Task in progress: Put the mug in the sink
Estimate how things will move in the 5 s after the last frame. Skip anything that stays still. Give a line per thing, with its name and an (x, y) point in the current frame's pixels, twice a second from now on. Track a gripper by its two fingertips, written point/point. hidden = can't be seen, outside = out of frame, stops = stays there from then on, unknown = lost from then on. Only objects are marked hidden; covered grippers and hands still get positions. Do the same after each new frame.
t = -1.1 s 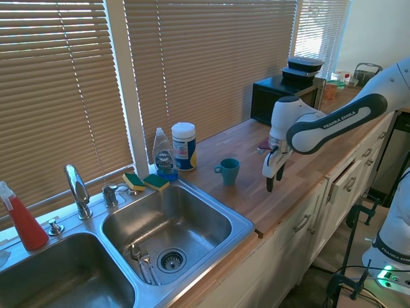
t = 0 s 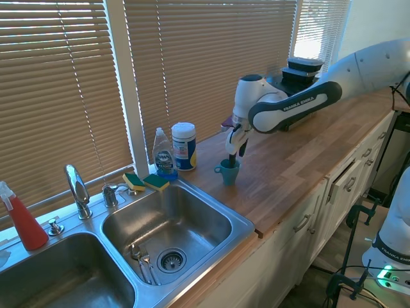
teal mug: (229, 171) (229, 171) (229, 171) (229, 171) (227, 171) (224, 171) (200, 173) (181, 201) (178, 220) (180, 229) (180, 232)
gripper: (241, 157)/(233, 168) (226, 170)/(218, 180) (225, 176)/(217, 187) (224, 178)/(219, 185) (223, 180)/(221, 182) (218, 179)/(218, 179) (195, 181)/(194, 181) (173, 216)/(173, 216) (173, 232)/(172, 232) (176, 241)/(176, 241) (176, 242)/(176, 242)

